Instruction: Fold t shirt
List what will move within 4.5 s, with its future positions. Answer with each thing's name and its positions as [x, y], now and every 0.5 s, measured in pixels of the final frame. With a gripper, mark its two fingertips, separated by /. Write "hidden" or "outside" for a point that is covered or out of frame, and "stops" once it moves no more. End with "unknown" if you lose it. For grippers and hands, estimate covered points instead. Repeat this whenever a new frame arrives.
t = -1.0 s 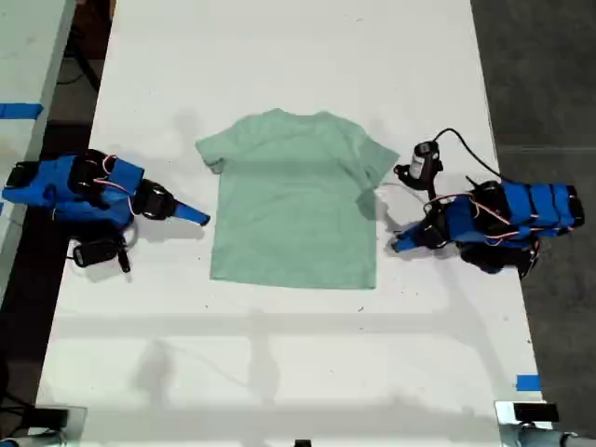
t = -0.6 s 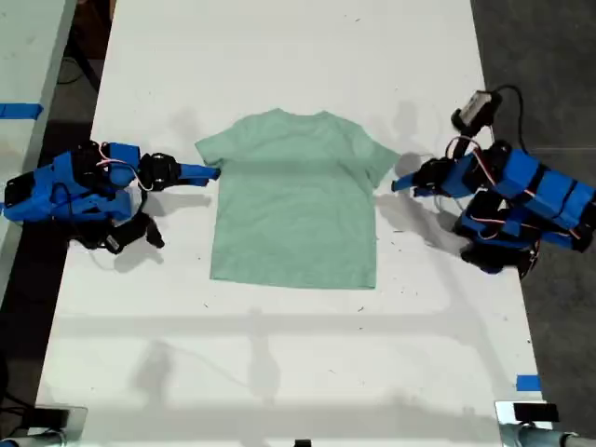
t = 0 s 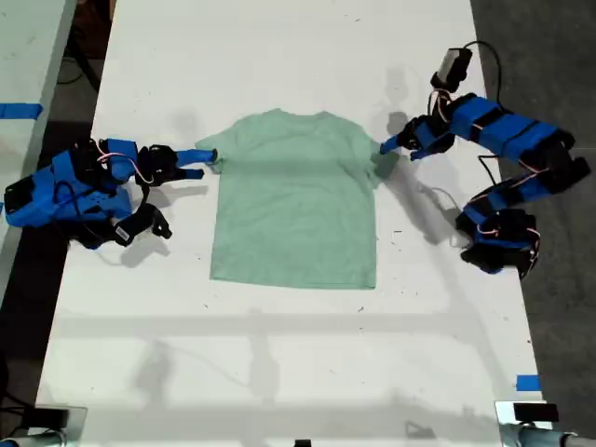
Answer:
robot's left gripper: [207, 175]/[220, 165] [208, 176]/[220, 168] [208, 177]/[220, 168] [208, 177]/[220, 168] [208, 177]/[220, 168] [207, 177]/[221, 160] [207, 177]/[208, 176] [207, 180]/[207, 179] [201, 160]/[201, 160] [203, 162]/[204, 162]
robot's right gripper: [414, 154]/[393, 146] [400, 155]/[396, 154] [366, 132]/[364, 131] [311, 177]/[298, 178] [356, 157]/[334, 156] [412, 208]/[409, 208] [406, 209]/[404, 208] stops

